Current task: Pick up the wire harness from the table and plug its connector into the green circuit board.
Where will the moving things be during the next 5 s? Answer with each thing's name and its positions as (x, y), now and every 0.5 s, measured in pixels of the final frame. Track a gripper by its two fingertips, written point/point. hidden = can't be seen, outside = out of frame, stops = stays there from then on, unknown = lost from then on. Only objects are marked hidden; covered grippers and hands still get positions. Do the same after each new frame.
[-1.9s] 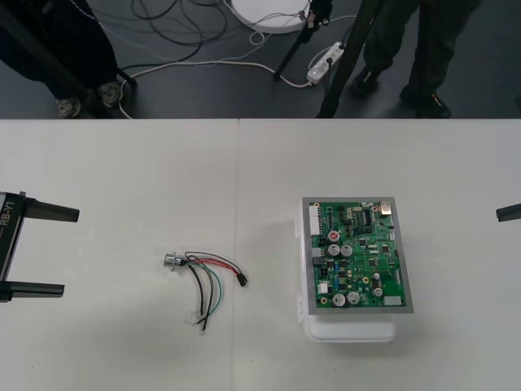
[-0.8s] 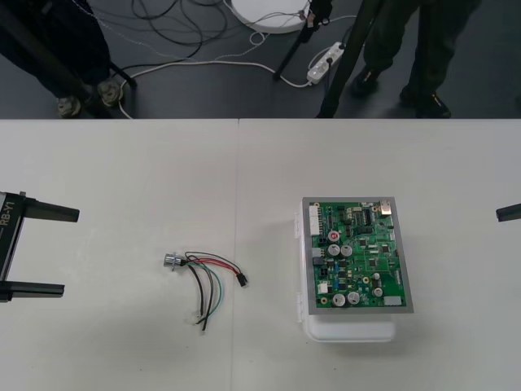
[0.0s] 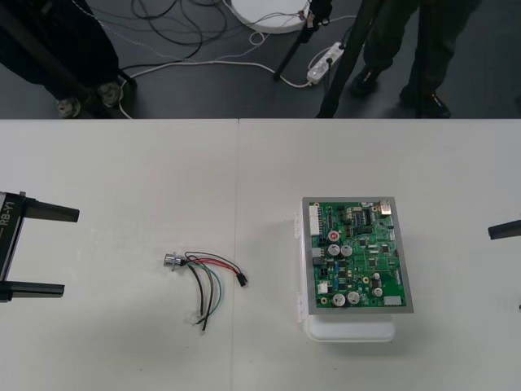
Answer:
robot's left gripper: (61, 286)/(74, 220) (64, 292)/(77, 226) (71, 301)/(83, 237) (86, 323)/(104, 261) (97, 320)/(119, 263) (121, 310)/(139, 256) (138, 299)/(150, 247) (154, 287)/(160, 238) (171, 286)/(174, 237) (168, 284)/(172, 237) (172, 284)/(175, 238)
robot's right gripper: (518, 307)/(491, 239) (515, 304)/(490, 238) (505, 285)/(488, 220) (499, 276)/(485, 213) (478, 284)/(466, 221) (458, 283)/(448, 219) (459, 278)/(451, 214) (454, 287)/(446, 223) (444, 288)/(437, 224) (447, 291)/(439, 226) (447, 291)/(439, 226)

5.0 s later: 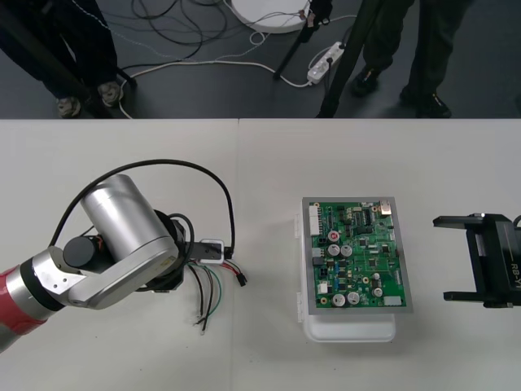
multicolored wire harness: (204, 284) (204, 284) (204, 284) (204, 284) (205, 285) (207, 290) (208, 287) (216, 268) (225, 246) (233, 222) (241, 199)
robot's left gripper: (172, 284)/(175, 238) (176, 287)/(180, 243) (175, 287)/(179, 243) (172, 292)/(175, 249) (176, 292)/(179, 252) (180, 278)/(181, 261) (181, 276)/(182, 259) (189, 259)/(188, 242) (186, 252)/(181, 235) (193, 245)/(185, 228) (213, 222)/(202, 209)

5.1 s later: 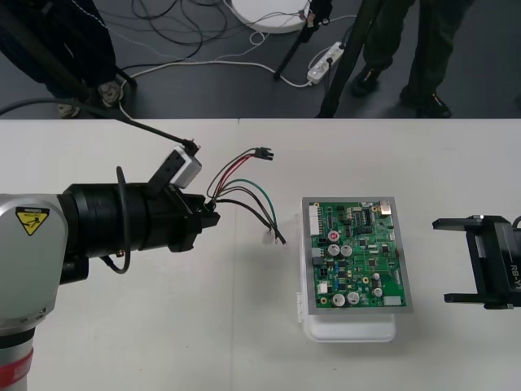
multicolored wire harness: (243, 194) (252, 167) (262, 141) (271, 141) (280, 142) stops
robot's left gripper: (212, 218)/(201, 204) (221, 191)/(210, 177) (231, 166)/(220, 152) (236, 155)/(224, 142) (253, 163)/(242, 150) stops
robot's right gripper: (448, 293)/(438, 228) (448, 292)/(438, 228) (444, 295)/(431, 228) (444, 298)/(420, 226) (431, 279)/(404, 207) (436, 247)/(416, 179) (407, 211)/(405, 155) (379, 167)/(391, 136) (376, 145)/(393, 117) (336, 124)/(361, 107) (317, 111)/(346, 98)

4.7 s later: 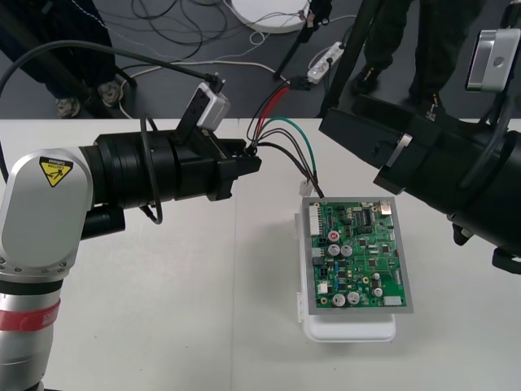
robot's left gripper: (255, 163)/(244, 150) (255, 163)/(244, 150) (255, 163)/(244, 150) (255, 163)/(244, 150) (255, 163)/(244, 150) (255, 163)/(244, 149) (255, 163)/(244, 149) (255, 163)/(243, 149) (259, 167)/(240, 145) (263, 170)/(232, 136) (260, 176)/(231, 142)
robot's right gripper: (329, 120)/(356, 102) (308, 93)/(336, 95) (294, 84)/(324, 94) (287, 75)/(318, 90) (282, 81)/(312, 95) (278, 84)/(309, 97) (288, 84)/(304, 88) (296, 83)/(299, 83) (295, 83)/(299, 83) (295, 83)/(299, 83) (295, 103)/(298, 102)

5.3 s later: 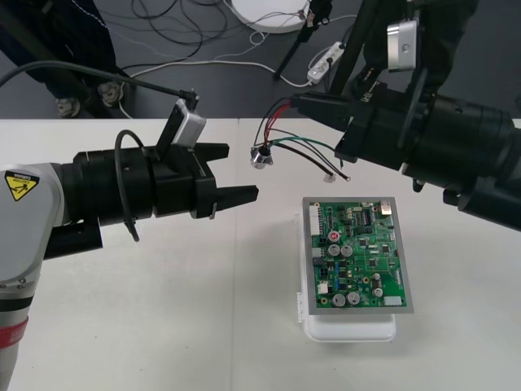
multicolored wire harness: (296, 142) (332, 168) (354, 185) (354, 188) (345, 193) (333, 194) (324, 191) (307, 197) (289, 196) (282, 202) (281, 204)
robot's left gripper: (252, 192)/(227, 154) (251, 217)/(235, 167) (258, 234)/(250, 174) (254, 229)/(255, 160) (275, 222)/(278, 146) (281, 210)/(282, 132) (292, 209)/(291, 131) (292, 208)/(291, 128) (292, 208)/(291, 127) (292, 208)/(291, 127) (292, 203)/(291, 131)
robot's right gripper: (305, 104)/(307, 101) (358, 120)/(358, 116) (394, 163)/(393, 157) (395, 165)/(394, 158) (388, 163)/(388, 156) (371, 175)/(371, 167) (364, 172)/(365, 164) (344, 183)/(345, 175) (322, 179)/(323, 171) (309, 183)/(310, 175) (309, 183)/(310, 175)

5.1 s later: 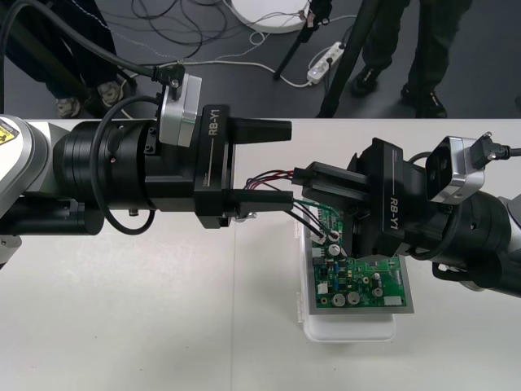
multicolored wire harness: (282, 204) (284, 202) (286, 200) (285, 199) (280, 200) (269, 209) (257, 223) (237, 239) (220, 248) (223, 260) (227, 272)
robot's left gripper: (292, 195)/(291, 137) (295, 174)/(295, 171) (295, 174)/(295, 171) (295, 174)/(295, 171) (292, 173)/(292, 170) (272, 182)/(272, 179) (260, 199)/(260, 196) (236, 224)/(236, 221) (215, 232)/(215, 229) (204, 253)/(204, 251) (217, 268)/(217, 266)
robot's right gripper: (310, 183)/(311, 175) (312, 178)/(314, 170) (313, 179)/(315, 166) (315, 208)/(326, 128) (322, 204)/(332, 124) (339, 205)/(341, 132) (349, 207)/(352, 135) (370, 256)/(366, 185) (413, 284)/(405, 219) (454, 282)/(447, 224) (458, 291)/(451, 236)

